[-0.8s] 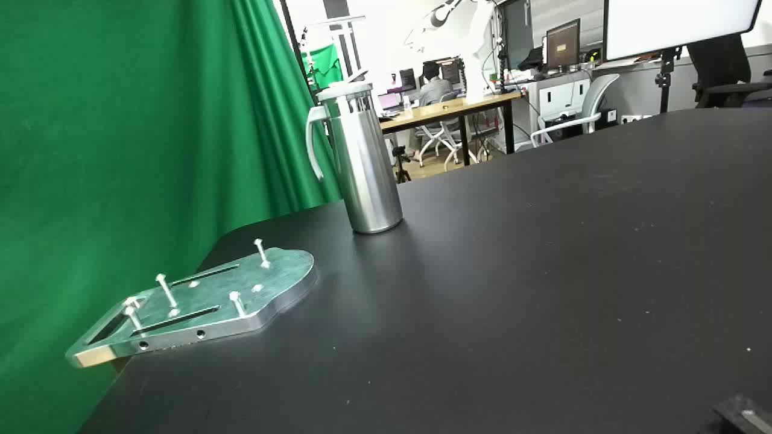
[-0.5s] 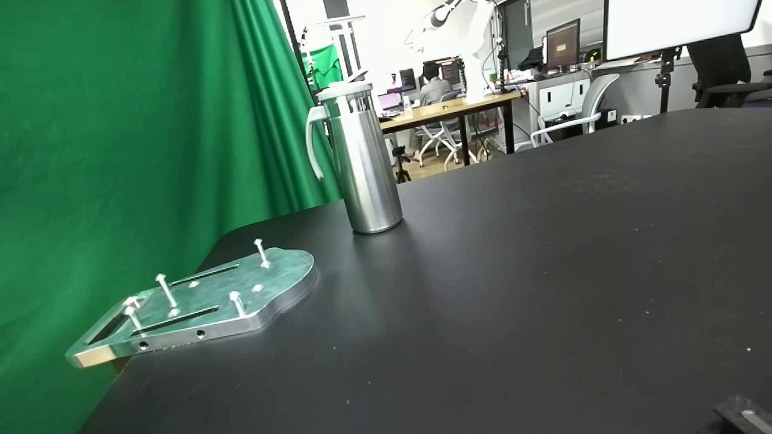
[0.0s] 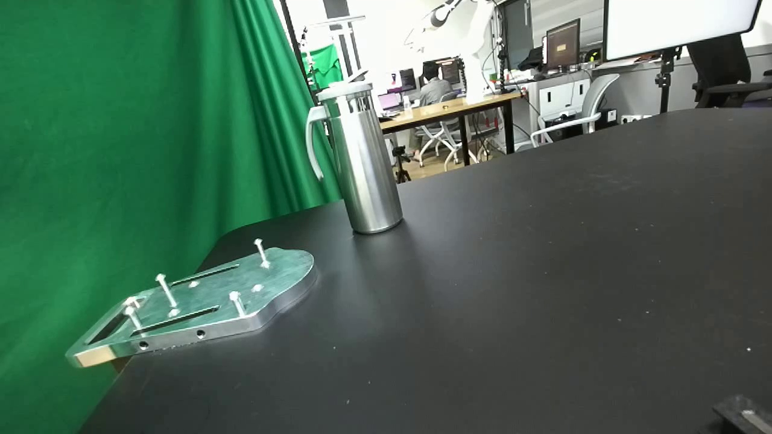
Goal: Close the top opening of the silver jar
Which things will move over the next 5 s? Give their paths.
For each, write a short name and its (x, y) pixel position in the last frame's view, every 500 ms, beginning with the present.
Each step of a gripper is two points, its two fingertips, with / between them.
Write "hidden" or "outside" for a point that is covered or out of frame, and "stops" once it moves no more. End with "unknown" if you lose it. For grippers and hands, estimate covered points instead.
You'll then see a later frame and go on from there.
black robot gripper: outside outside outside outside outside outside outside (373, 28)/(380, 27) (359, 47)/(366, 45) (362, 67)/(370, 66) (365, 77)/(372, 75)

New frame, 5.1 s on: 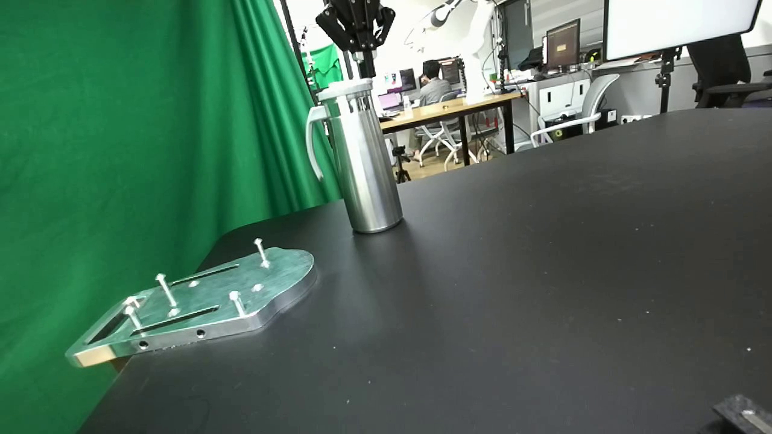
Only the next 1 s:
black robot gripper: (365, 78)/(373, 77) (357, 49)/(365, 46) (375, 16)/(381, 14)

